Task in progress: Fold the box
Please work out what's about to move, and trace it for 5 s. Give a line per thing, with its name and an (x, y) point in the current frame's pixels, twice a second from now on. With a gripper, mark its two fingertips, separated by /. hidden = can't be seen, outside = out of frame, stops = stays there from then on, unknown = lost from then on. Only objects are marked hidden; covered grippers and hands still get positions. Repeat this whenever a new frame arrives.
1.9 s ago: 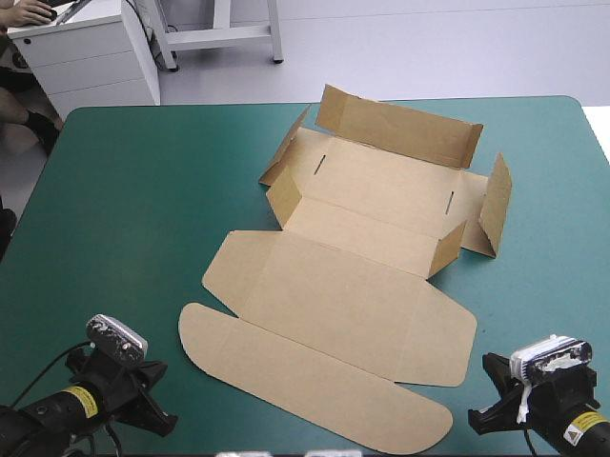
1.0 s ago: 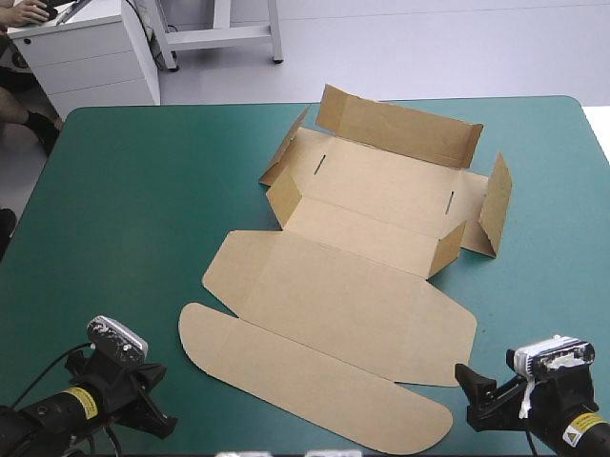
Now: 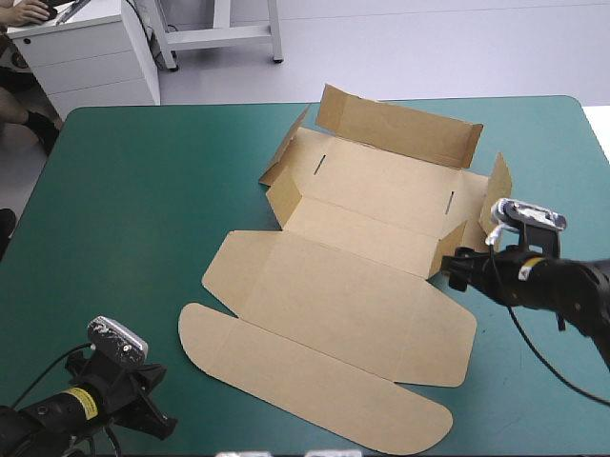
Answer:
brown cardboard box: (353, 271) (353, 271) (353, 271) (355, 270) (359, 267) (383, 254) (371, 248) (340, 275) (327, 290) (324, 302) (326, 307)
left gripper: (163, 366)/(167, 369) (162, 366)/(166, 370) (162, 367)/(166, 370) (162, 366)/(166, 369) (161, 364)/(165, 368) (150, 327)/(156, 332) (132, 299)/(138, 304) stops
right gripper: (451, 284)/(459, 252) (434, 260)/(461, 239) (435, 247)/(456, 234) (441, 239)/(451, 231) (444, 228)/(451, 225) (443, 182)/(448, 178) (396, 150)/(400, 146) (343, 169)/(345, 163) (319, 188)/(320, 183) (314, 204)/(316, 195) (340, 209)/(345, 193)

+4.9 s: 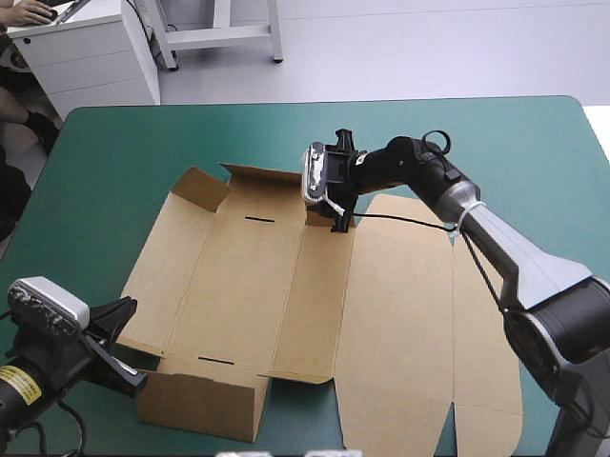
left gripper: (131, 297)/(137, 302) (131, 297)/(137, 302) (131, 297)/(137, 302) (131, 297)/(137, 302) (142, 284)/(148, 289) (163, 263)/(167, 269) (186, 243)/(186, 249) (153, 219)/(150, 232) (102, 212)/(99, 232) (104, 238)/(94, 248) (160, 282)/(144, 284)
right gripper: (323, 211)/(326, 194) (384, 202)/(392, 189) (445, 192)/(459, 184) (479, 215)/(494, 205) (496, 280)/(504, 264) (504, 320)/(509, 303) (507, 339)/(510, 324) (506, 346)/(509, 332) (506, 343)/(508, 329) stops

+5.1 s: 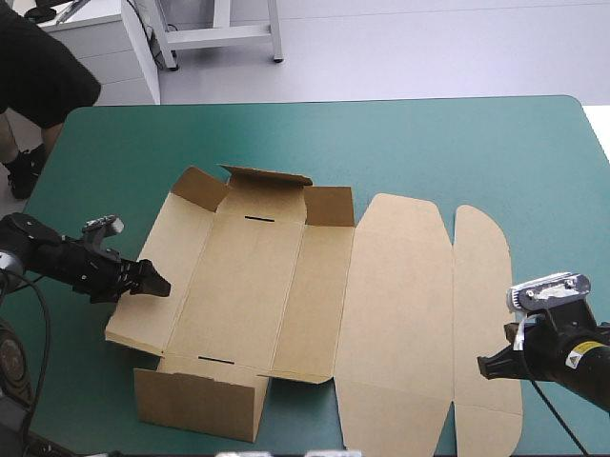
brown cardboard box: (326, 307) (327, 307) (329, 304) (332, 301) (332, 302) (341, 315) (342, 325) (334, 325) (330, 325) (330, 328) (329, 331)
left gripper: (170, 288)/(152, 290) (171, 295)/(166, 299) (186, 263)/(182, 264) (202, 231)/(197, 228) (242, 201)/(239, 196) (269, 207)/(267, 202) (279, 218)/(278, 213) (283, 222)/(283, 217) (284, 224)/(284, 219) (283, 226)/(283, 221) (281, 228)/(281, 223)
right gripper: (505, 340)/(507, 325) (502, 339)/(504, 325) (509, 326)/(512, 312) (516, 313)/(520, 300) (524, 299)/(527, 285) (525, 300)/(528, 287) (525, 302)/(528, 289) (524, 302)/(528, 289) (516, 277)/(520, 267) (502, 238)/(506, 230) (488, 198)/(493, 193)

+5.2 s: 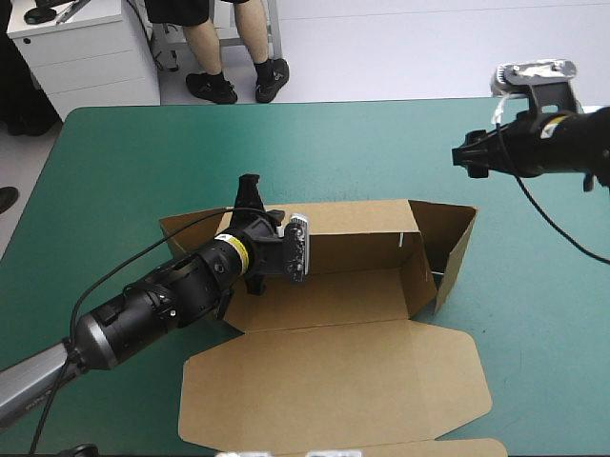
brown cardboard box: (329, 331) (329, 331) (329, 331) (326, 332) (323, 333) (321, 333) (321, 332) (321, 331) (321, 331) (322, 328) (339, 320)
left gripper: (281, 228)/(281, 224) (281, 228)/(281, 224) (281, 228)/(281, 224) (281, 228)/(281, 224) (281, 228)/(281, 224) (281, 228)/(281, 224) (281, 228)/(281, 222) (283, 226)/(283, 219) (285, 229)/(285, 221) (291, 238)/(293, 217) (315, 265)/(318, 207)
right gripper: (470, 175)/(476, 172) (419, 164)/(424, 162) (422, 194)/(427, 191) (428, 215)/(432, 211) (424, 243)/(426, 236) (420, 278)/(421, 274) (398, 285)/(398, 279) (389, 278)/(389, 272) (391, 266)/(391, 260) (406, 248)/(410, 239) (423, 233)/(439, 223)

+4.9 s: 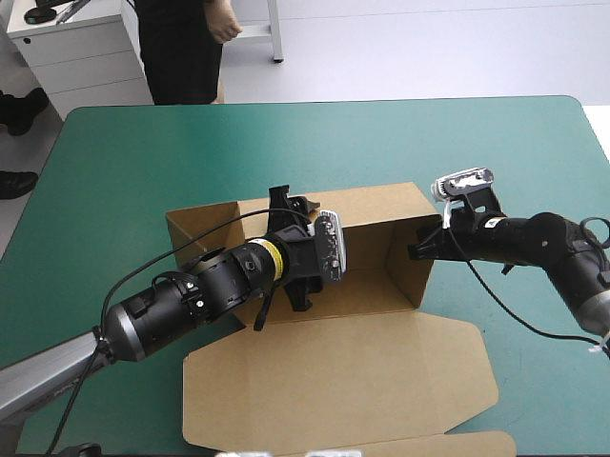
brown cardboard box: (329, 324) (379, 307) (380, 307) (380, 307) (380, 307) (380, 307) (378, 307) (374, 307) (370, 304) (366, 299) (362, 289)
left gripper: (313, 262)/(316, 205) (325, 277)/(323, 218) (301, 269)/(297, 215) (229, 201)/(239, 172) (145, 208)/(148, 191) (111, 244)/(110, 236) (116, 264)/(115, 259) (117, 255)/(115, 250) (118, 252)/(115, 247) stops
right gripper: (417, 235)/(437, 224) (443, 226)/(451, 222) (443, 226)/(451, 222) (443, 226)/(451, 222) (443, 226)/(451, 223) (443, 227)/(451, 223) (445, 221)/(452, 218) (438, 211)/(444, 207) (431, 208)/(438, 204) (424, 205)/(432, 202) (423, 191)/(439, 189)

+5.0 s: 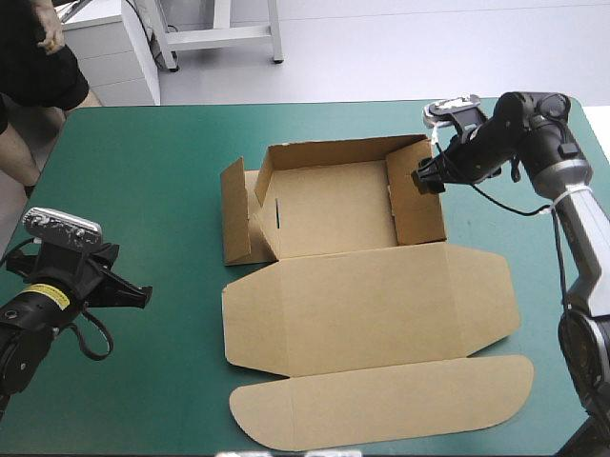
brown cardboard box: (362, 289) (357, 277) (357, 277) (358, 277) (366, 280) (384, 270) (392, 238) (395, 223) (394, 222) (389, 222) (385, 222)
left gripper: (118, 248)/(115, 245) (118, 249)/(115, 245) (118, 249)/(115, 246) (118, 249)/(115, 246) (118, 249)/(115, 246) (118, 249)/(115, 246) (114, 249)/(111, 245) (114, 250)/(111, 247) (138, 250)/(135, 246) (156, 243)/(154, 237) (163, 237)/(161, 229)
right gripper: (422, 192)/(438, 190) (427, 169)/(445, 169) (412, 184)/(430, 181) (406, 189)/(429, 185) (417, 188)/(424, 185) (437, 172)/(444, 169) (467, 130)/(473, 127) (478, 111)/(484, 108) (478, 109)/(484, 106) (476, 109)/(481, 105) (473, 109)/(478, 105)

